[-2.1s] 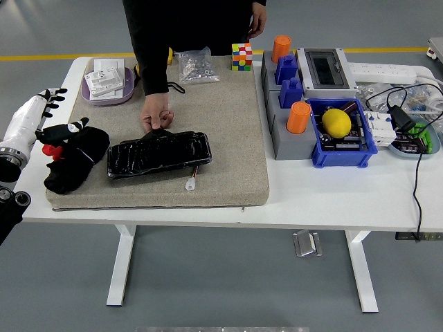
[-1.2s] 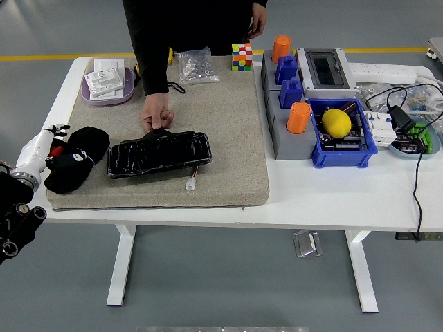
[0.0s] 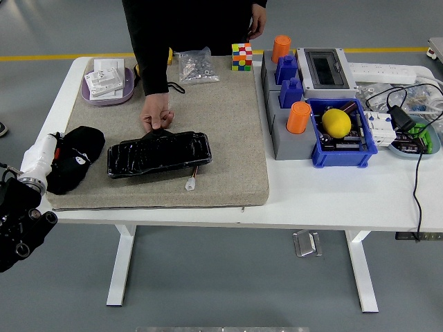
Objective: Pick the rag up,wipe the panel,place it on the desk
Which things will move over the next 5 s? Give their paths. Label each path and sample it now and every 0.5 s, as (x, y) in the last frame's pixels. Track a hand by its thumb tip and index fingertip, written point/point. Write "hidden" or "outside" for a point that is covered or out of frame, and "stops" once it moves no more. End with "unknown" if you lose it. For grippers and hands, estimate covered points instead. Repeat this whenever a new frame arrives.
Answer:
black rag with red knob: (73, 158) (71, 156) (71, 151) (81, 148) (96, 148) (114, 149) (141, 149) (162, 152) (180, 156) (188, 156) (177, 155)
white and black robot hand: (90, 160)/(68, 137) (88, 155)/(66, 134) (88, 148)/(67, 128) (98, 146)/(77, 124) (113, 146)/(92, 124) (130, 149)/(111, 125) (156, 149)/(140, 123) (177, 153)/(165, 126) (195, 159)/(185, 130) (202, 160)/(193, 131) (191, 158)/(180, 129)

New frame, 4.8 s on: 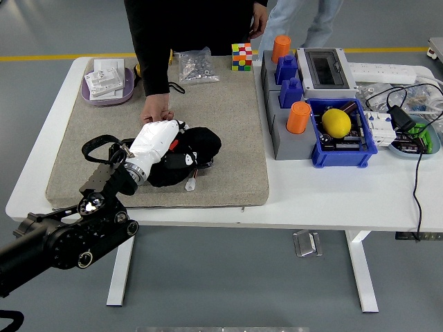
black rag with red knob: (185, 156) (164, 154) (148, 152) (133, 148) (117, 146) (109, 145) (128, 144) (151, 148) (178, 156) (192, 160) (179, 156)
white and black robot hand: (199, 159)/(190, 130) (179, 156)/(166, 127) (163, 154)/(149, 127) (149, 149)/(134, 123) (133, 146)/(116, 120) (124, 144)/(107, 119) (144, 144)/(129, 119) (166, 149)/(154, 121) (192, 159)/(183, 131) (206, 163)/(199, 134) (193, 159)/(184, 131)

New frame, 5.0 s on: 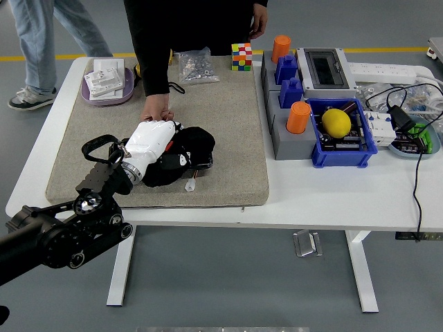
black rag with red knob: (179, 156) (160, 150) (141, 148) (118, 145) (109, 145) (134, 146) (163, 151) (186, 158) (190, 158) (169, 152) (145, 149)
white and black robot hand: (193, 159)/(184, 131) (175, 153)/(165, 126) (156, 150)/(144, 124) (134, 145)/(120, 120) (126, 145)/(111, 120) (150, 147)/(136, 120) (178, 154)/(167, 127) (201, 162)/(192, 133) (204, 162)/(196, 133) (184, 156)/(175, 129) (161, 151)/(150, 126)

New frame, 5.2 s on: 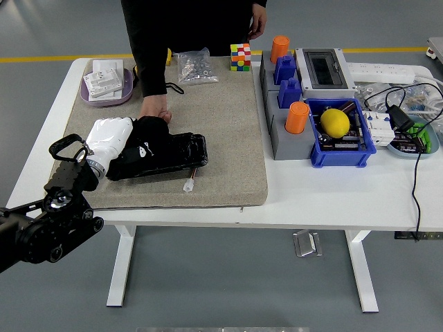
black rag with red knob: (137, 148) (119, 148) (101, 148) (82, 150) (75, 153) (75, 160) stops
white and black robot hand: (153, 150)/(141, 125) (136, 149)/(123, 124) (118, 149)/(104, 125) (99, 150)/(83, 126) (92, 151)/(74, 129) (93, 157)/(74, 136) (93, 155)/(72, 131) (92, 147)/(72, 119) (85, 126)/(64, 101) (79, 99)/(61, 85) (58, 91)/(61, 84)

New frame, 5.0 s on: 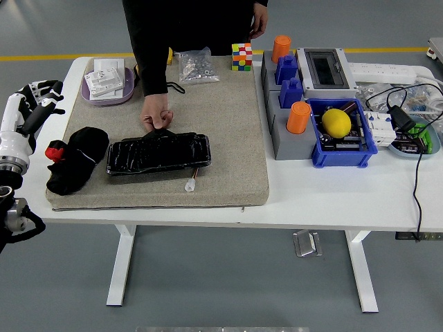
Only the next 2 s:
white and black robot hand: (59, 91)/(61, 84) (54, 91)/(56, 85) (46, 94)/(48, 84) (42, 97)/(45, 89) (43, 102)/(44, 93)

